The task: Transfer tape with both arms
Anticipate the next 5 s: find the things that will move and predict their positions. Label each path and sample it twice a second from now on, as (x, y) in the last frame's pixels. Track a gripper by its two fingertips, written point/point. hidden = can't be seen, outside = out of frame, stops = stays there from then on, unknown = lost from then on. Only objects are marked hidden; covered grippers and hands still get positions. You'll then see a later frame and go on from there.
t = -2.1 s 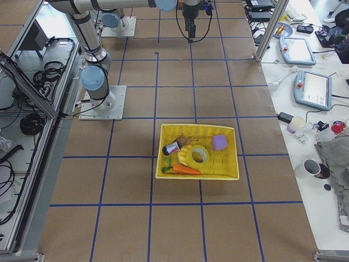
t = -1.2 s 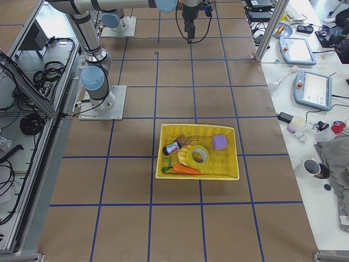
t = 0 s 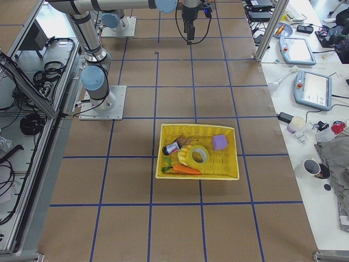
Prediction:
yellow tape roll: (197, 157) (197, 157) (197, 157) (197, 157) (197, 157) (197, 157) (197, 156) (196, 156) (196, 145) (200, 108) (204, 71)
robot's right gripper: (186, 34)/(189, 45) (186, 39)/(188, 49) (186, 39)/(188, 49) (192, 61)/(196, 72) (196, 105)/(205, 118) (193, 134)/(201, 149) (192, 140)/(199, 154) (194, 146)/(196, 151) (193, 138)/(195, 141) (205, 96)/(206, 99) (205, 59)/(205, 61)

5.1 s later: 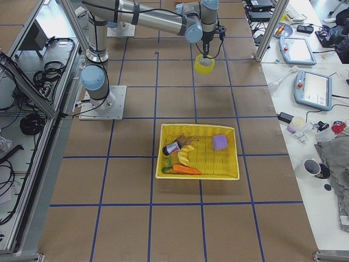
yellow tape roll: (204, 64) (198, 58) (194, 57) (193, 57) (193, 57) (193, 57) (193, 57) (193, 57) (195, 51) (200, 31) (205, 10)
robot's left gripper: outside outside outside outside outside (195, 13)/(197, 20) (196, 38)/(198, 45) (194, 48)/(196, 55) (192, 52)/(193, 55) (197, 42)/(197, 44) (206, 7)/(206, 9)
robot's right gripper: (204, 55)/(204, 57) (199, 50)/(199, 52) (195, 49)/(195, 51) (198, 42)/(195, 51) (206, 44)/(204, 54) (199, 50)/(199, 60) (195, 45)/(195, 55) (193, 41)/(193, 51) (192, 39)/(192, 49) stops

